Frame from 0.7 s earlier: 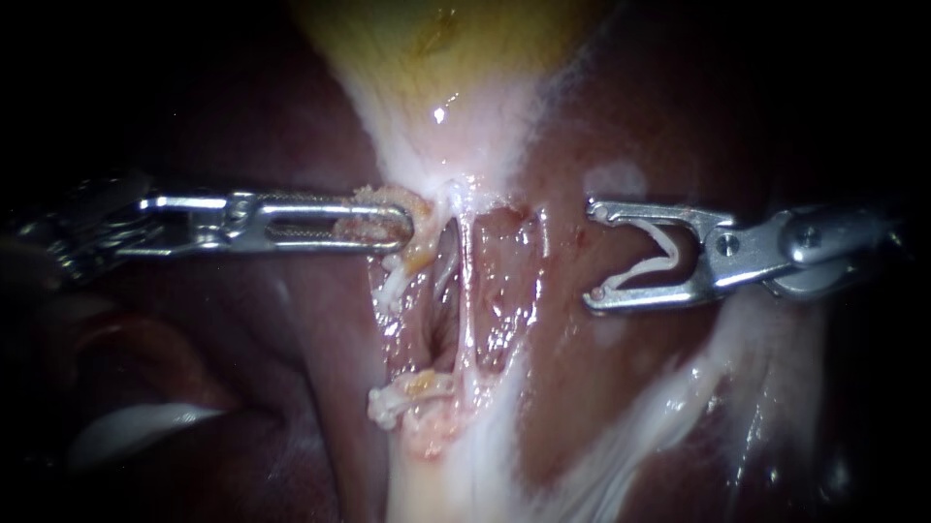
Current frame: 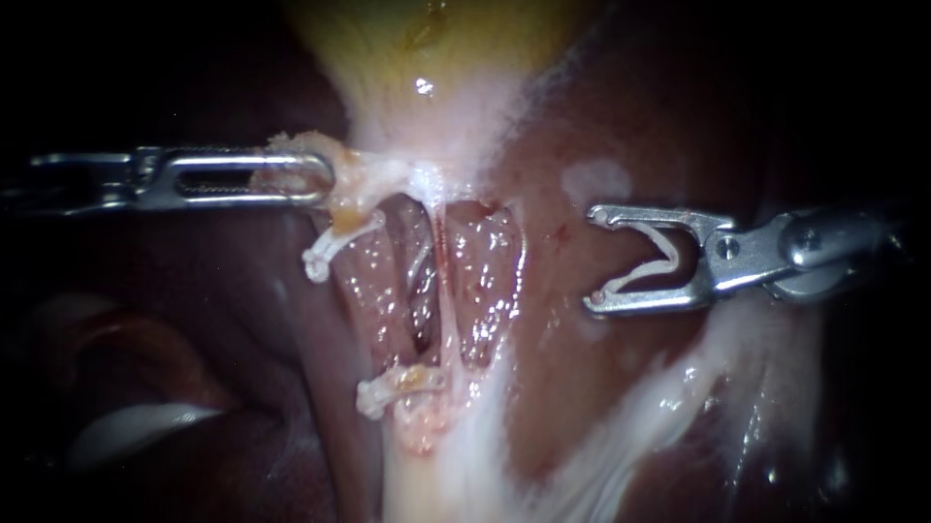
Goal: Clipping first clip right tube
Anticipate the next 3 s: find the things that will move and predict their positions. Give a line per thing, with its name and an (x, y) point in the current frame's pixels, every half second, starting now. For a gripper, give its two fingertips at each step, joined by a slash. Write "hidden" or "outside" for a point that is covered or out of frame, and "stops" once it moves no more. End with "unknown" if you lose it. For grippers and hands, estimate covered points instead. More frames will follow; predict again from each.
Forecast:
white surgical clip: (639, 257) (581, 302) (514, 319) (468, 335) (451, 346) (448, 350) (441, 353)
right gripper: (589, 214)/(586, 305) (534, 262)/(527, 349) (474, 283)/(463, 364) (429, 304)/(419, 378) (409, 319)/(404, 388) (404, 324)/(400, 391) (391, 349)/(391, 368)

